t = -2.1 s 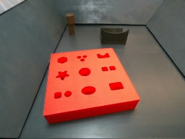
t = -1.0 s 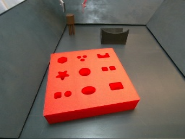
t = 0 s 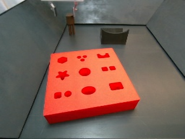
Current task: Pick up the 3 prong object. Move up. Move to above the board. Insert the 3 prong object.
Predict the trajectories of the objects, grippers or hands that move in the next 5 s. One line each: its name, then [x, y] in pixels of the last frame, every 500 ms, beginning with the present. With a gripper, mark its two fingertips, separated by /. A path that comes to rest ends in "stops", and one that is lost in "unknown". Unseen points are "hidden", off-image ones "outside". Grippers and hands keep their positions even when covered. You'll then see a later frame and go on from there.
brown three-prong peg: [71, 24] [70, 24] [70, 23] [70, 21] [70, 19] [69, 13] [67, 6] [66, 0] hidden hidden hidden
gripper: [74, 16]/[58, 16] [79, 22]/[63, 21] [75, 22]/[68, 22] [74, 21]/[67, 21] [75, 17]/[67, 18] [73, 9]/[66, 9] outside outside outside outside outside

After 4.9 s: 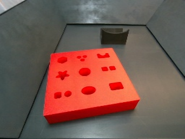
brown three-prong peg: hidden hidden [83, 0] [81, 4] [79, 11] [75, 15] [69, 19] [62, 23] [61, 27] [69, 31] [76, 36]
gripper: outside outside outside outside [89, 6]/[74, 4] [86, 10]/[71, 8] [78, 19]/[65, 16] [70, 24]/[59, 19] [69, 26]/[60, 21] [81, 27]/[73, 23] [84, 33]/[77, 28]

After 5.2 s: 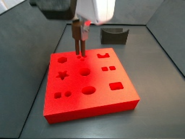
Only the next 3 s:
brown three-prong peg: [79, 37] [81, 43] [82, 43] [84, 44] [83, 43] [82, 42] [81, 46]
gripper: [85, 38]/[78, 33] [86, 45]/[80, 40] [87, 45]/[82, 39] [85, 45]/[84, 39] [85, 45]/[83, 39] [82, 44]/[81, 38] [82, 48]/[81, 42]

